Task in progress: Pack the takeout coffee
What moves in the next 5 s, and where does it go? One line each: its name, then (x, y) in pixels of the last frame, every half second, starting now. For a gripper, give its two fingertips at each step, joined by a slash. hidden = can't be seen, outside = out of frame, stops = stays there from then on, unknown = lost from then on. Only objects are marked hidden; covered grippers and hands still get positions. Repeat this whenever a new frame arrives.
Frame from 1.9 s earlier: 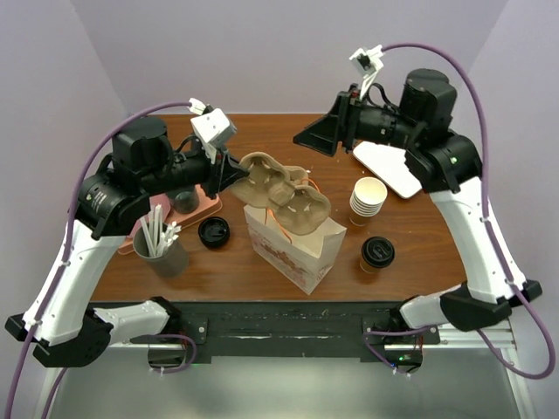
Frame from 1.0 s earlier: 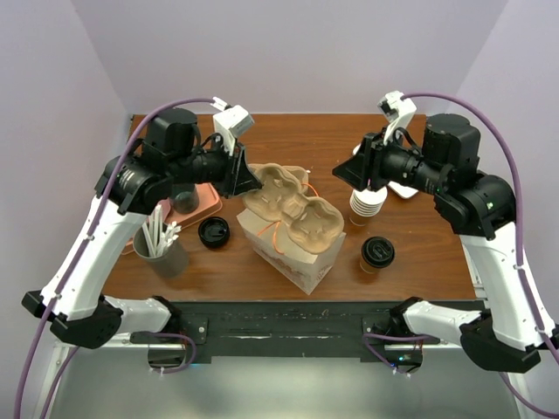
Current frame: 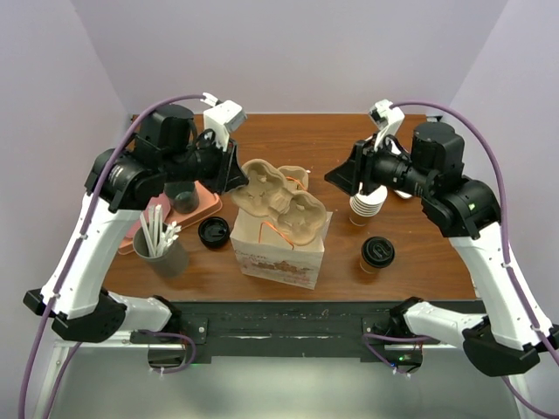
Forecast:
brown pulp cup carrier: (279, 202) (273, 201) (279, 217) (273, 216) (265, 212) (265, 211) (270, 211) (282, 211) (285, 216) (285, 219) (284, 221)
robot's left gripper: (246, 180)/(247, 181) (236, 184)/(239, 185) (239, 204)/(241, 204) (234, 205)/(236, 205) (227, 203)/(228, 203) (227, 202)/(228, 202) (232, 203)/(234, 203) (242, 206)/(243, 206) (245, 213)/(246, 213) (244, 219)/(250, 218) (240, 219)/(254, 218)
robot's right gripper: (326, 175)/(336, 169) (336, 188)/(347, 186) (336, 203)/(347, 202) (334, 214)/(345, 215) (328, 223)/(338, 224) (316, 228)/(326, 228) (327, 226)/(327, 226) (330, 225)/(330, 225) stops

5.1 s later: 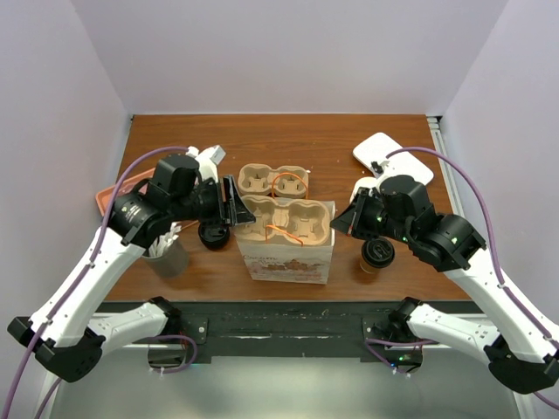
brown pulp cup carrier: (283, 222) (283, 229) (281, 245) (281, 246) (281, 245) (284, 239) (288, 232) (287, 237) (284, 237) stops
paper bag with orange handles: (286, 239) (286, 238) (293, 247) (293, 247) (294, 246) (296, 237) (299, 227) (297, 231) (293, 231) (296, 238) (297, 243)
robot's left gripper: (240, 220)/(254, 218) (239, 217)/(255, 217) (236, 209)/(255, 211) (233, 208)/(254, 210) (237, 214)/(259, 216) (253, 209)/(258, 210) (244, 209)/(260, 213) (237, 210)/(256, 215) (256, 209)/(260, 211) (247, 231)/(257, 235) (248, 232)/(255, 235)
robot's right gripper: (332, 223)/(332, 223) (334, 222)/(334, 222) (334, 221)/(334, 221) (332, 213)/(346, 215) (329, 221)/(345, 223) (334, 205)/(334, 205) (336, 214)/(336, 214) (337, 216)/(337, 216) (336, 219)/(336, 219) (338, 230)/(338, 230) (342, 213)/(351, 211)

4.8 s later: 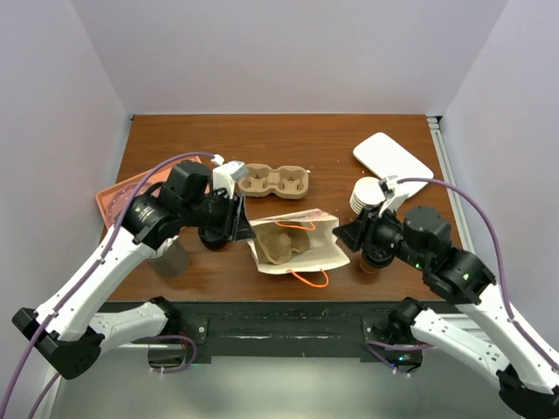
brown pulp cup carrier: (282, 241) (282, 239) (285, 220) hidden hidden hidden (290, 229) (293, 240) (292, 251) (291, 251) (291, 246)
paper bag with orange handles: (298, 243) (297, 243) (292, 210) (290, 204) (298, 185) (294, 192) (294, 214) (302, 238) (305, 250) (306, 246) (302, 235)
robot's left gripper: (248, 232)/(255, 235) (249, 228)/(258, 232) (243, 197)/(261, 201) (232, 196)/(251, 199) (255, 183)/(255, 183) (260, 162)/(260, 162) (251, 205)/(251, 205) (243, 214)/(258, 215) (226, 187)/(245, 196) (239, 207)/(256, 213) (238, 215)/(255, 217)
robot's right gripper: (334, 229)/(342, 227) (335, 208)/(340, 205) (329, 200)/(347, 197) (320, 190)/(341, 188) (326, 171)/(326, 171) (329, 172)/(329, 172) (332, 190)/(332, 190) (341, 224)/(341, 224) (345, 226)/(345, 226) (346, 228)/(346, 228) (341, 218)/(341, 218)

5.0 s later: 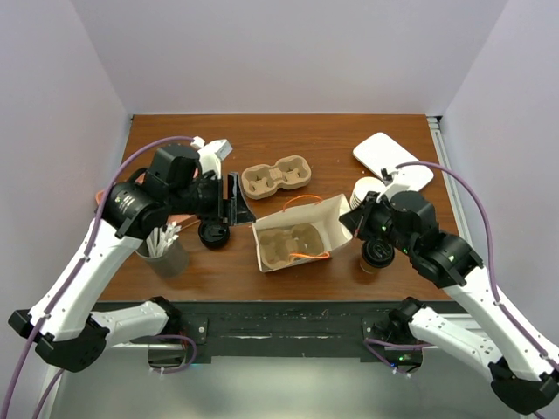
brown pulp cup carrier: (291, 245) (289, 244) (276, 231) hidden (276, 226) (281, 221) (293, 206) hidden (279, 223) (283, 210) (282, 217)
paper bag with orange handles: (301, 234) (298, 231) (289, 224) (273, 218) (292, 224) (299, 222) (304, 212) (292, 220) (299, 225) (302, 214) (300, 211)
robot's left gripper: (237, 216)/(254, 218) (242, 229)/(258, 229) (259, 203)/(259, 203) (274, 194)/(274, 194) (275, 211)/(275, 211) (275, 213)/(275, 213) (277, 198)/(277, 198) (274, 209)/(274, 209) (277, 196)/(277, 196) (276, 195)/(276, 195) (274, 192)/(274, 192)
robot's right gripper: (341, 217)/(341, 217) (337, 214)/(337, 214) (336, 216)/(336, 216) (327, 218)/(327, 218) (337, 218)/(337, 218) (345, 215)/(345, 215) (345, 221)/(345, 221) (342, 221)/(342, 221) (344, 219)/(344, 219) (344, 211)/(344, 211) (343, 212)/(343, 212)

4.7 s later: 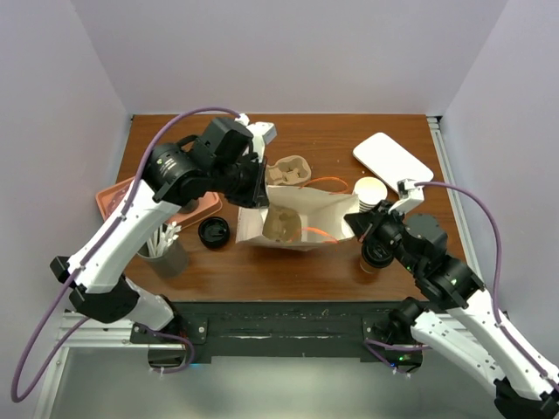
brown pulp cup carrier: (276, 223) (287, 211) (297, 198) (294, 203) (287, 212) (307, 227) (307, 232) (307, 235) (298, 235) (291, 237) (290, 239)
paper bag with orange handles: (297, 217) (303, 206) (309, 194) (306, 199) (300, 207) (309, 221) (310, 223) (311, 226) (303, 229) (296, 236) (290, 247)
robot's left gripper: (267, 203)/(267, 203) (273, 191)/(273, 191) (263, 205)/(263, 205) (267, 188)/(267, 188) (265, 193)/(265, 193) (248, 205)/(260, 209) (246, 208)/(265, 212) (260, 201)/(270, 203) (262, 195)/(262, 195) (252, 218)/(252, 218) (248, 217)/(248, 217)
robot's right gripper: (346, 215)/(346, 215) (346, 209)/(346, 209) (351, 202)/(351, 202) (349, 207)/(349, 207) (349, 209)/(349, 209) (352, 210)/(352, 210) (350, 223)/(350, 223) (352, 224)/(352, 224) (341, 215)/(344, 214) (340, 225)/(358, 219) (343, 213)/(361, 207)

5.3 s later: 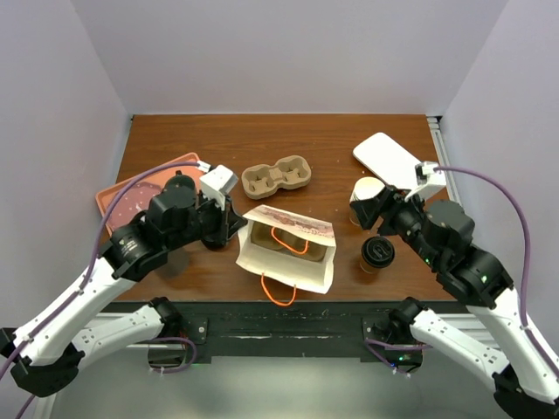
paper bag with orange handles: (286, 249) (291, 241) (292, 234) stops
coffee cup with black lid: (376, 255) (376, 255) (376, 255) (376, 255) (376, 255) (376, 255) (376, 255) (376, 255) (378, 248) (386, 224) (390, 203)
robot's left gripper: (246, 219)/(246, 219) (252, 206)/(252, 206) (252, 215)/(252, 215) (238, 199)/(259, 207) (218, 199)/(251, 205) (214, 205)/(242, 210) (218, 207)/(242, 212) (224, 209)/(247, 212) (227, 209)/(250, 212) (235, 213)/(253, 214) (237, 212)/(249, 213)
robot's right gripper: (351, 201)/(371, 202) (356, 210)/(390, 222) (358, 221)/(390, 235) (365, 239)/(395, 254) (364, 238)/(394, 253) (364, 242)/(391, 256) (366, 244)/(392, 259) (369, 243)/(392, 257) (369, 243)/(391, 255) (375, 225)/(399, 235) (383, 183)/(411, 188)

